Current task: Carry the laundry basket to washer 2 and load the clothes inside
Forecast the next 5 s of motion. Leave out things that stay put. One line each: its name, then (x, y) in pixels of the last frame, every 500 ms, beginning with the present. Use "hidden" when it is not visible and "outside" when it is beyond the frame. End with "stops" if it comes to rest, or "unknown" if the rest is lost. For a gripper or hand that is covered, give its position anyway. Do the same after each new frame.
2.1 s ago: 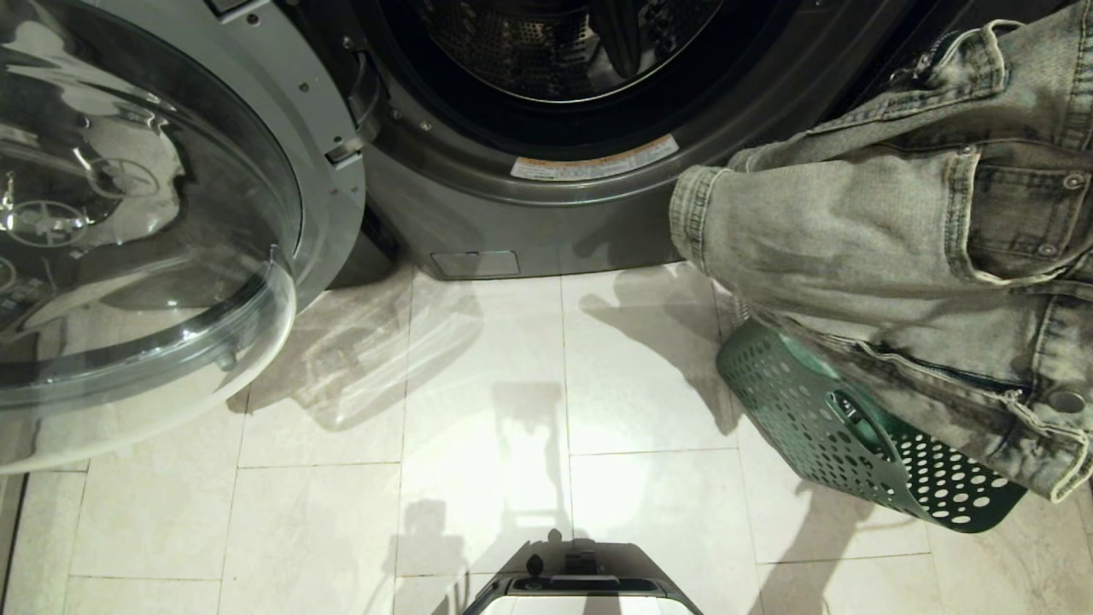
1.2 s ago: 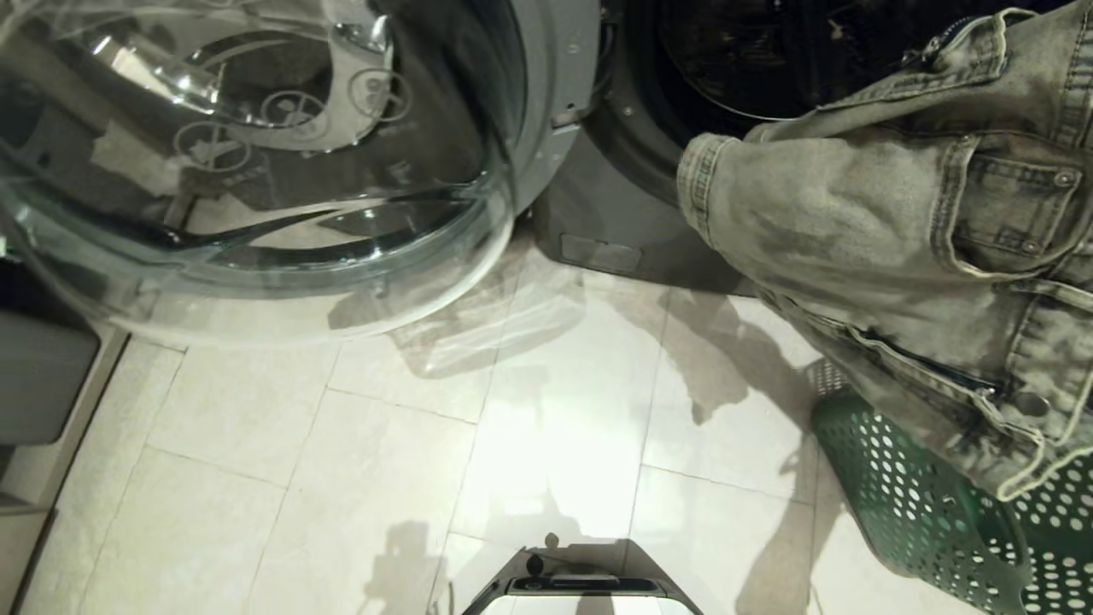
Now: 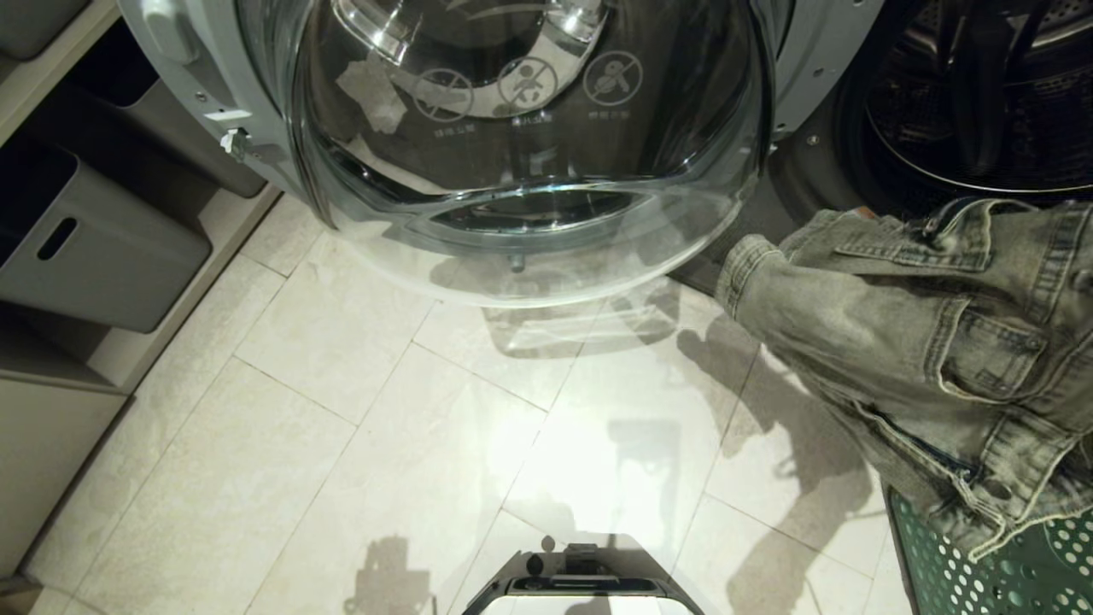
gray denim shorts: (939, 359) (864, 346) (890, 314) (922, 280) (943, 263) (951, 229) (965, 184) (972, 180) (968, 189) (950, 220) (936, 239)
robot's right gripper: outside (1021, 253) (1005, 196) (1055, 151) (1065, 124) (1083, 52) outside outside outside (1044, 120) (1014, 240)

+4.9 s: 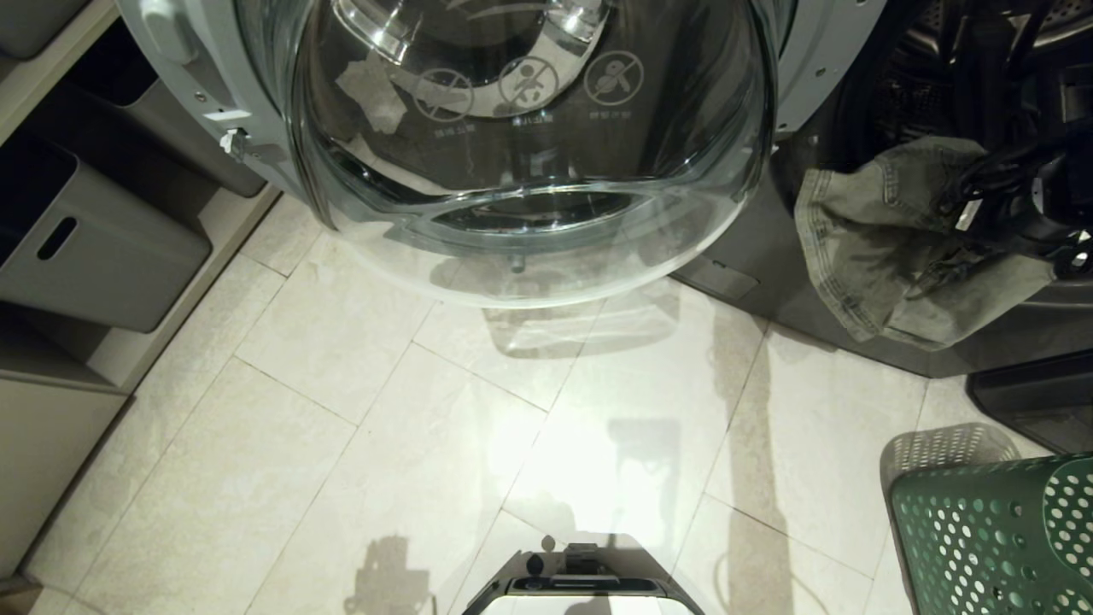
gray denim shorts: (936, 239) (936, 239) (944, 236) (956, 222) (952, 222) (950, 219) stops
robot's right gripper: (1012, 238) (1030, 228) (1041, 185) outside (1077, 92) (1067, 103) (1067, 106) (1066, 108) (1074, 173) (1070, 311) (1006, 352)

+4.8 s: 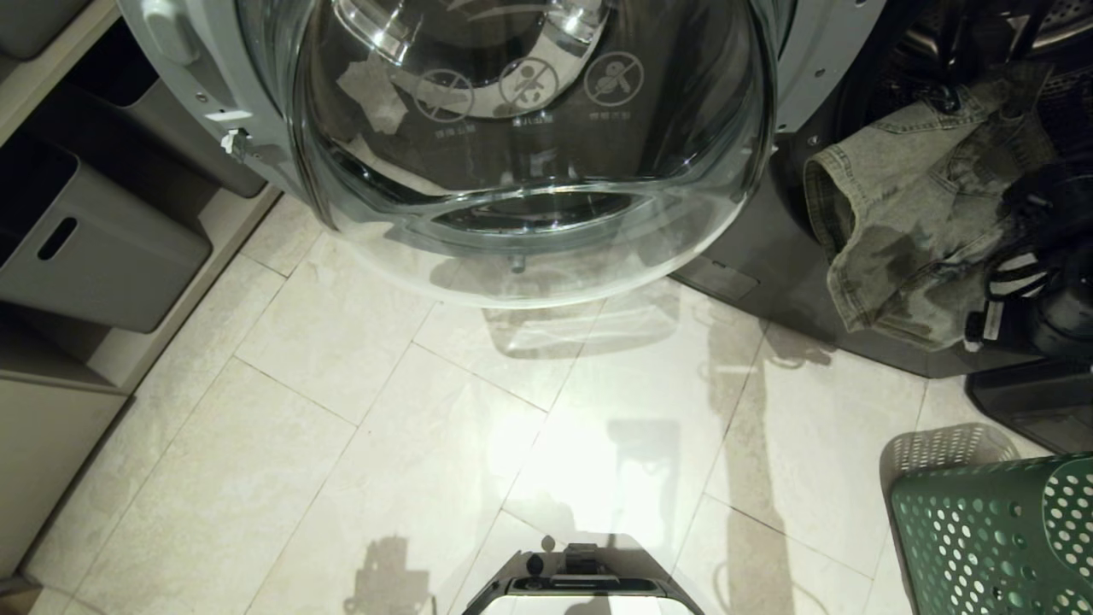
robot's right gripper: (1046, 347) (937, 333) (939, 333) (954, 307) (968, 268) (974, 267) (980, 272) (982, 302) (944, 302) (921, 301) (919, 309)

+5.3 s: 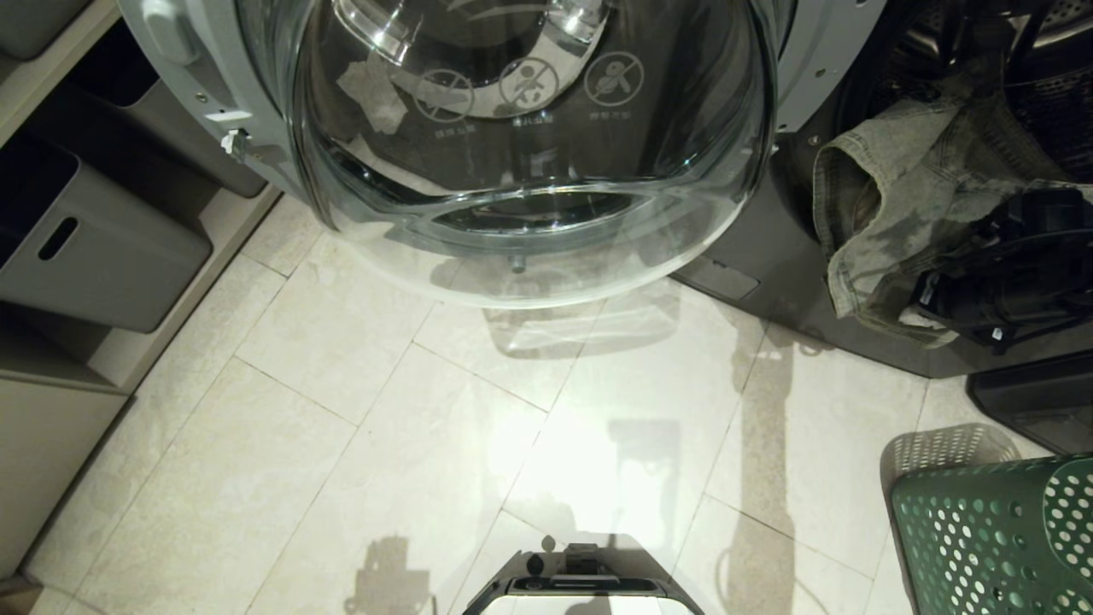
robot's right gripper: (925, 313) (959, 306) (1002, 341) (1024, 409) (1014, 422) (962, 393) (916, 355) (911, 330) (919, 341) (932, 363) (912, 335)

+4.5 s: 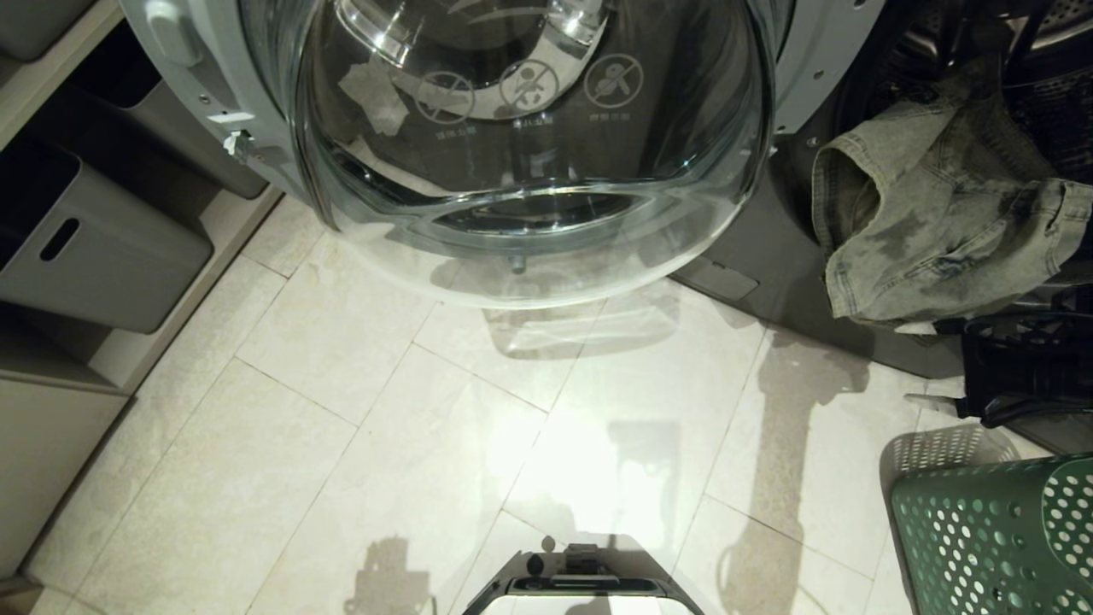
gray denim shorts: (944, 205) (944, 202) (939, 193) (930, 185) (926, 187) (928, 189) (929, 188) (933, 180) (939, 165) (947, 149) (950, 141)
robot's right gripper: (932, 363) (910, 334) (905, 307) (919, 273) (940, 243) (952, 225) (964, 210) (972, 193) (999, 148) (1020, 158) (998, 152)

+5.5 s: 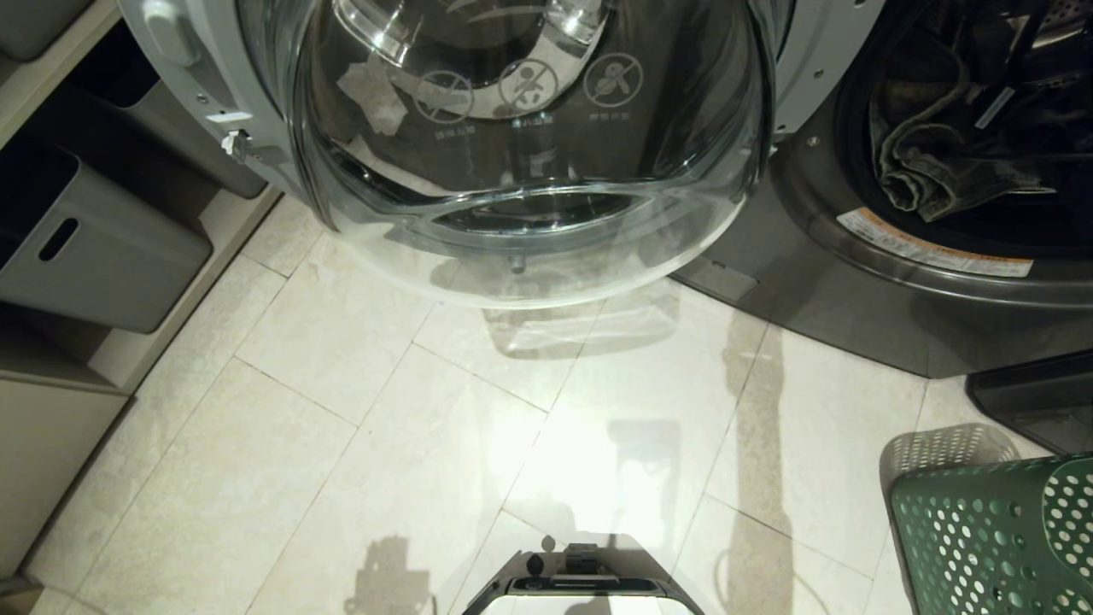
robot's right gripper: (1020, 107) (1021, 149) (1016, 204) (994, 215) (933, 217) (928, 182) (987, 132) (1037, 76) (1039, 160) (1075, 169) outside

